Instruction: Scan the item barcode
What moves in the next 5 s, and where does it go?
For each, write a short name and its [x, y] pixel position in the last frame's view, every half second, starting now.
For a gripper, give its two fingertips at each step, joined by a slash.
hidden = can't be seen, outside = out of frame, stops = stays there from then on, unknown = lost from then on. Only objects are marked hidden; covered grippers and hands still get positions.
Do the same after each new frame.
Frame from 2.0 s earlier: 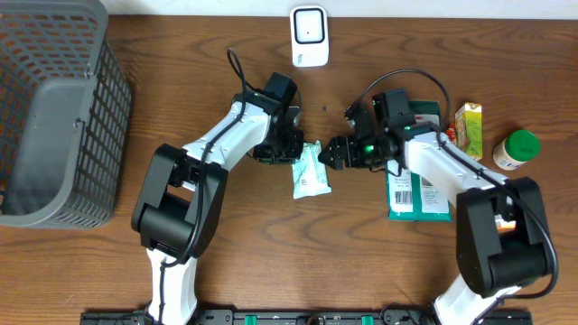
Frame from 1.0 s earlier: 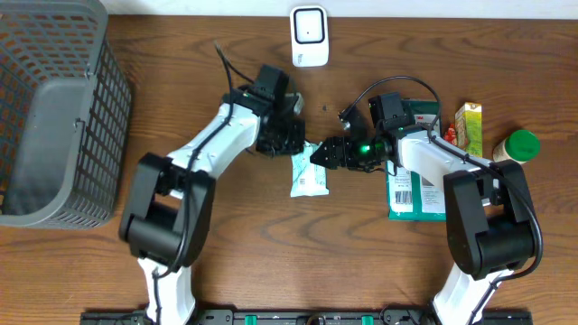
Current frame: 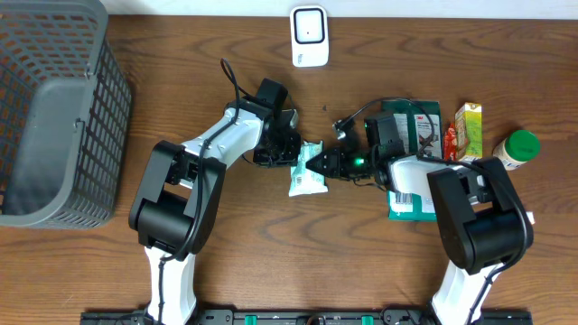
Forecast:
small mint-green wipes packet: [308, 169] [306, 170] [323, 136] [321, 103] [295, 54] [283, 23] [282, 19] [282, 5] hidden [290, 17] [290, 25]
robot's left gripper: [295, 164]/[296, 164] [270, 130]/[275, 130] [203, 111]/[209, 110] [166, 107]/[201, 102] [162, 107]/[201, 102] stops
robot's right gripper: [307, 165]/[313, 167] [309, 167]/[310, 167] [329, 151]/[330, 151] [323, 100]/[324, 99] [313, 61]/[315, 59] [282, 17]/[282, 15] [287, 24]/[287, 22] [290, 7]/[290, 5] outside [299, 19]/[300, 18] [299, 26]/[300, 24]

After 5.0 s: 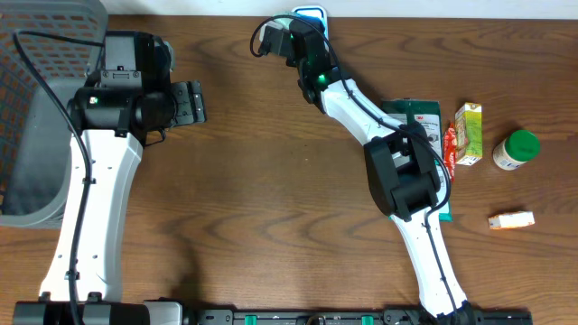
small mint-green wipes packet: [290, 25] hidden hidden hidden [420, 141] stops
robot's right gripper: [299, 26]/[300, 24] [301, 19]/[302, 17] [370, 97]/[371, 97] [405, 135]/[429, 133] [407, 120]/[447, 115] stops

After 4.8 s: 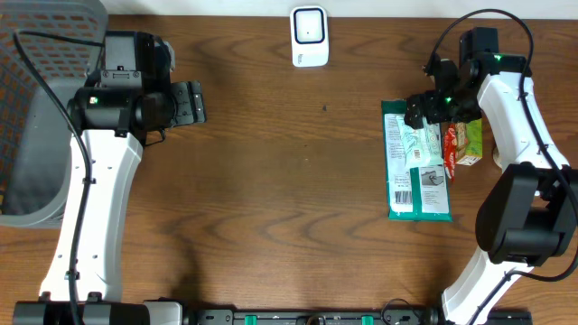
robot's right gripper: [407, 120]/[447, 115] [407, 120]/[447, 115] [407, 120]/[447, 115] [407, 120]/[447, 115] [407, 120]/[447, 115] [407, 120]/[447, 115] [407, 120]/[447, 115] [409, 93]/[459, 76] [457, 123]/[533, 99] [473, 166]/[566, 150] [437, 183]/[512, 174]

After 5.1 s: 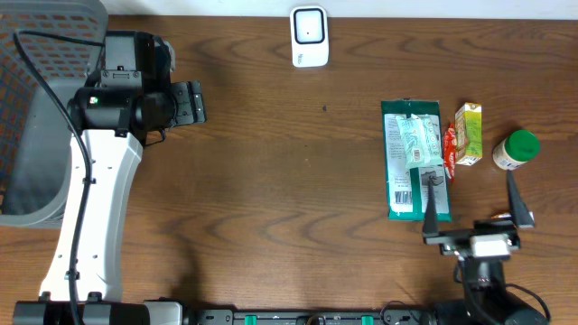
robot's left gripper: [162, 108]/[202, 102] [162, 108]/[202, 102] [162, 108]/[202, 102] [162, 108]/[202, 102] [161, 107]/[202, 102] [106, 124]/[162, 121] [83, 213]/[144, 210] [90, 210]/[147, 210] [112, 169]/[162, 173] [145, 170]/[185, 169] [151, 187]/[188, 180]
robot's right gripper: [430, 181]/[500, 170] [405, 183]/[460, 169] [410, 189]/[461, 179] stops

